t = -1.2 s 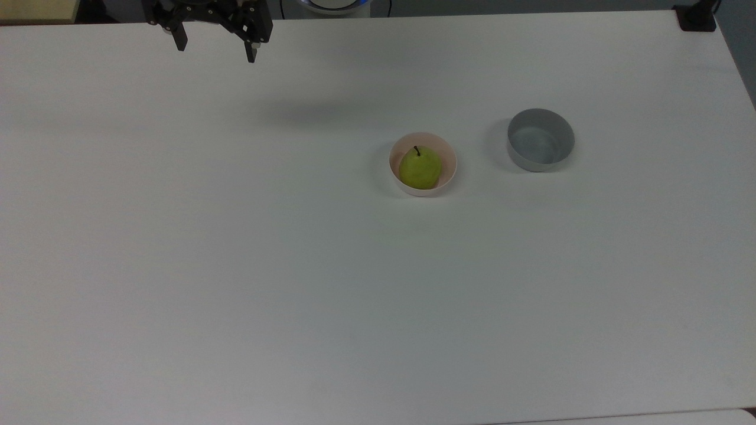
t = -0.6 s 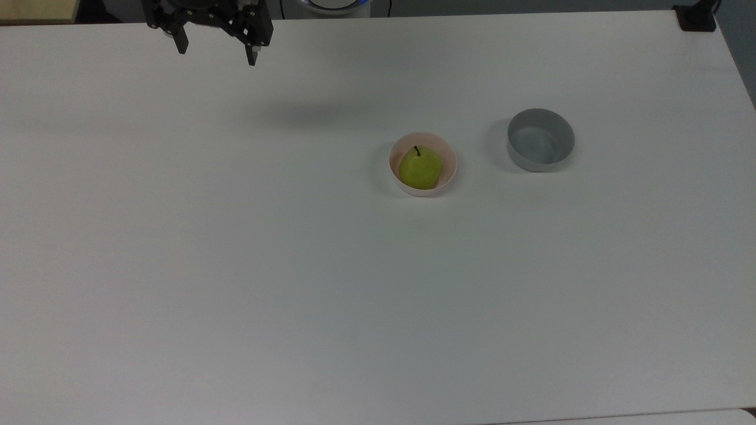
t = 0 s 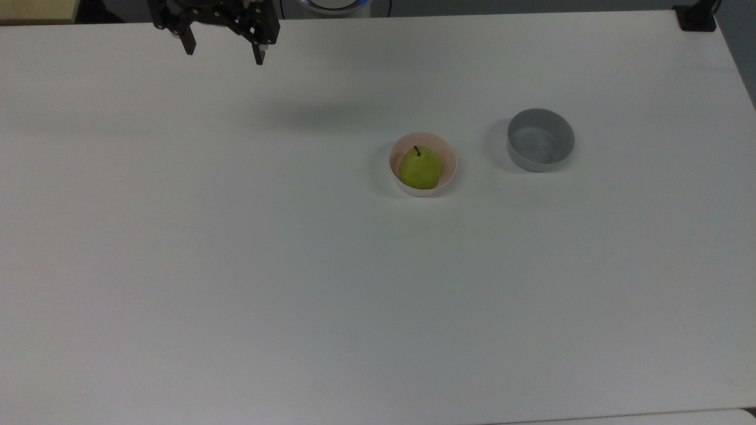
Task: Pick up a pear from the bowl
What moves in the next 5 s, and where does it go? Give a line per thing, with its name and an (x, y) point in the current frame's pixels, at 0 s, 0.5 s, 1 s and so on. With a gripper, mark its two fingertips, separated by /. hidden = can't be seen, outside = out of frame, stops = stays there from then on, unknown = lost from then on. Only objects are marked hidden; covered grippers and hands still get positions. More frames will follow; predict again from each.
green pear: (421, 168) (421, 168) (421, 168) (421, 168) (421, 168) (421, 168) (419, 169) (416, 169) (378, 151) (312, 159) (262, 176)
gripper: (195, 51)/(258, 60) (234, 69)/(297, 74) (325, 101)/(384, 95) (388, 113)/(442, 104) (399, 146)/(448, 137) (407, 164)/(443, 158) (409, 166)/(441, 160) (402, 162)/(436, 157) (369, 139)/(407, 133) (277, 148)/(315, 142) (242, 170)/(278, 166)

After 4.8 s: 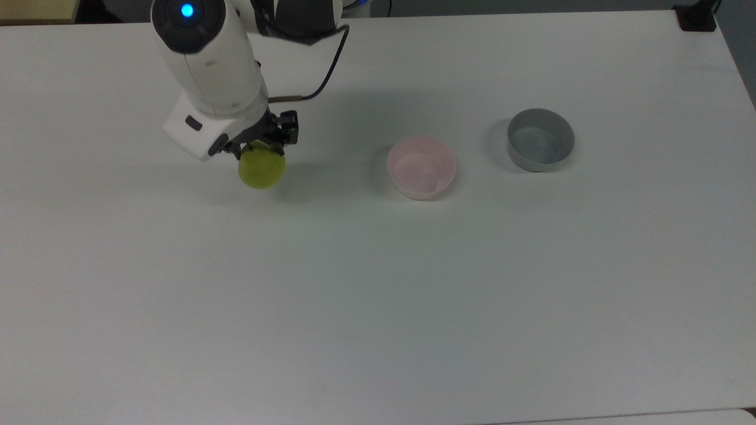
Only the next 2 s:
green pear: (261, 165) (263, 185) stops
gripper: (242, 157)/(279, 152) (245, 182)/(280, 177) (235, 183)/(286, 178) (191, 147)/(251, 151) (175, 102)/(239, 110)

